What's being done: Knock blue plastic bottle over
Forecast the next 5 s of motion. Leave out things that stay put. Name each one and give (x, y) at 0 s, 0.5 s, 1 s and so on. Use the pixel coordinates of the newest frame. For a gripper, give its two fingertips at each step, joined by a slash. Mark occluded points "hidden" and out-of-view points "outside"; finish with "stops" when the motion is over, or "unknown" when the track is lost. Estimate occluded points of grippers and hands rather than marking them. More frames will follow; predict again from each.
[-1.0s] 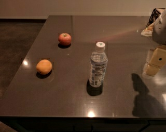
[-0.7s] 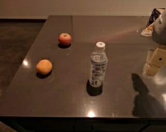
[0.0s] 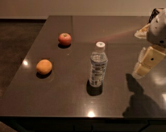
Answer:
clear plastic water bottle: (98, 67) (98, 67) (98, 67) (98, 67) (98, 67) (97, 68) (97, 68) (105, 62) (113, 62) (118, 68) (119, 71)
robot gripper: (134, 76)/(135, 35) (117, 78)/(122, 37) (101, 81)/(109, 40) (96, 82)/(103, 44) (92, 79)/(100, 48) (88, 73)/(96, 52) (87, 68)/(94, 55) (95, 63)/(101, 50) (101, 64)/(105, 51) (106, 71)/(109, 57) (107, 76)/(109, 62)

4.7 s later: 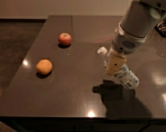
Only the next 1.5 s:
clear plastic water bottle: (120, 70) (118, 72) (117, 74) (115, 76)
robot gripper: (108, 74)/(110, 59) (106, 77)/(108, 63) (104, 80)/(106, 66) (103, 82)/(104, 69)

